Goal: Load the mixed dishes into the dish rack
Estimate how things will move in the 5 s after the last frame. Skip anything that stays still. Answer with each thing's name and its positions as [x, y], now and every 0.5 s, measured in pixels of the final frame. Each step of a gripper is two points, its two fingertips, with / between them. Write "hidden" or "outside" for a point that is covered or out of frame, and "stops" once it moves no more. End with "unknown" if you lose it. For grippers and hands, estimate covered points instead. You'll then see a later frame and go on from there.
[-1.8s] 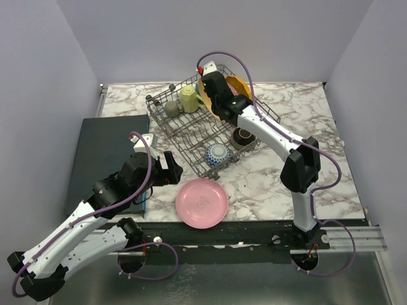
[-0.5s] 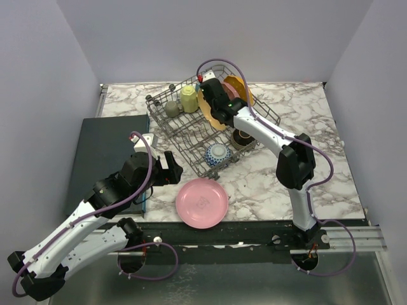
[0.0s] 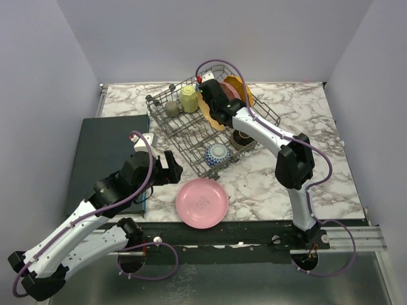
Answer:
robot's left gripper: [160, 169]/[181, 168] [159, 168]/[181, 167] [159, 168]/[181, 167] [159, 168]/[181, 167] [159, 168]/[181, 167] [159, 168]/[180, 167] [159, 168]/[180, 167] [159, 168]/[181, 167] [161, 169]/[183, 168] [165, 177]/[186, 174] [168, 191]/[187, 184]
robot's right gripper: [223, 105]/[225, 104] [220, 107]/[222, 106] [220, 107]/[222, 106] [215, 114]/[224, 109] [209, 115]/[222, 108] [206, 114]/[221, 106] [201, 112]/[218, 103] [200, 108]/[219, 99] [214, 125]/[233, 118] [228, 149]/[247, 142] [230, 168]/[249, 162]

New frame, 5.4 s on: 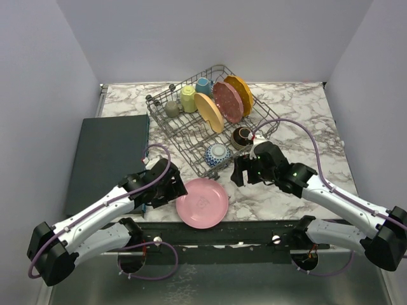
plain pink plate: [202, 203] [202, 203] [202, 203] [205, 205] [207, 205] [208, 205] [211, 206] [215, 205] [217, 196] [218, 187] [217, 184]
robot's left gripper: [168, 201]/[186, 192] [171, 208]/[186, 200] [175, 209]/[186, 203] [182, 207]/[182, 207] [184, 208]/[184, 208] [185, 209]/[185, 209] [188, 210]/[188, 210] [191, 211]/[192, 211] [196, 201]/[196, 201] [193, 190]/[193, 190] [192, 187]/[192, 187]
robot's right gripper: [232, 177]/[249, 172] [232, 181]/[248, 176] [230, 180]/[247, 175] [229, 182]/[245, 177] [229, 183]/[246, 179] [229, 189]/[245, 185] [229, 189]/[245, 186] [232, 186]/[248, 185] [236, 179]/[251, 180] [234, 180]/[248, 181] [228, 182]/[240, 182]

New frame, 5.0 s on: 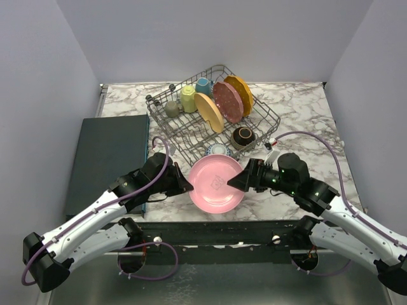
plain pink plate: [217, 184] [215, 184] [214, 184] [213, 184] [214, 183] [215, 179] [216, 172] [215, 153] [210, 136] [205, 120] [198, 113]
robot's left gripper: [192, 187]/[192, 187] [191, 187]/[191, 187] [190, 188]/[190, 188] [190, 188]/[190, 188] [185, 189]/[194, 187] [181, 183]/[195, 180] [177, 179]/[193, 176] [170, 177]/[188, 174] [165, 176]/[186, 173] [161, 173]/[182, 171] [159, 172]/[180, 170]
robot's right gripper: [228, 182]/[240, 182] [226, 184]/[236, 184] [226, 185]/[232, 184] [227, 185]/[229, 185] [226, 184]/[229, 184] [229, 178]/[231, 178] [231, 171]/[233, 171] [230, 152]/[233, 151] [229, 132]/[232, 132] [221, 118]/[224, 117] [211, 110]/[215, 109]

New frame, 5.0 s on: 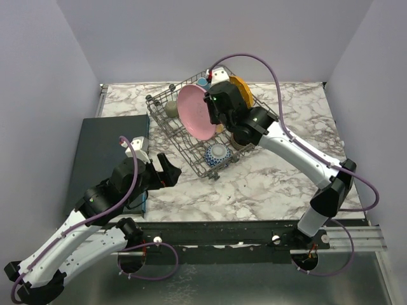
plain pink plate: [197, 112] [192, 112] [192, 114] [191, 116] [190, 117] [190, 118] [191, 118] stops
robot's right gripper: [210, 110]/[214, 109] [202, 109]/[206, 108] [200, 110]/[203, 108] [199, 110]/[201, 108] [198, 111]/[201, 109] [199, 111]/[201, 110] [200, 111]/[202, 110] [200, 113]/[202, 111] [200, 116]/[203, 114] stops

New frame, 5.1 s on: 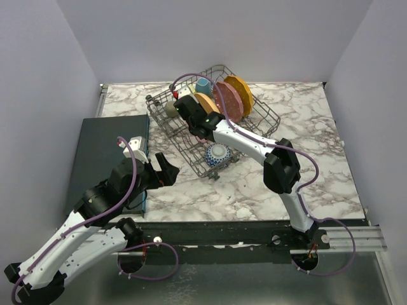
robot's right gripper: [201, 117]/[203, 116] [201, 118]/[204, 116] [200, 119]/[204, 117] [200, 124]/[208, 118] [197, 126]/[208, 120] [195, 124]/[207, 118] [192, 122]/[206, 115] [193, 121]/[209, 115] [206, 138]/[221, 134] [217, 152]/[233, 150] [218, 159]/[234, 162]

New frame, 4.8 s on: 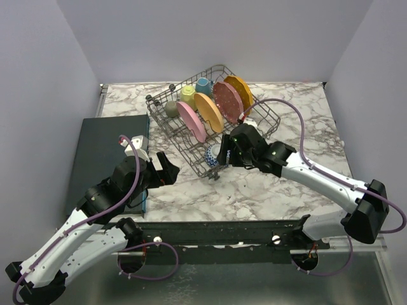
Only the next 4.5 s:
blue and white patterned bowl: [218, 155] [218, 155] [218, 155] [218, 155] [218, 155] [218, 155] [218, 155] [219, 156] [223, 156] [228, 156]
robot's right gripper: [218, 158]/[235, 159] [217, 160]/[232, 167] [218, 165]/[229, 172] [215, 162]/[225, 169] [217, 164]/[223, 167] [219, 164]/[220, 164] [220, 164]/[221, 164] [222, 164]/[223, 164] [227, 164]/[228, 164] [235, 163]/[236, 163]

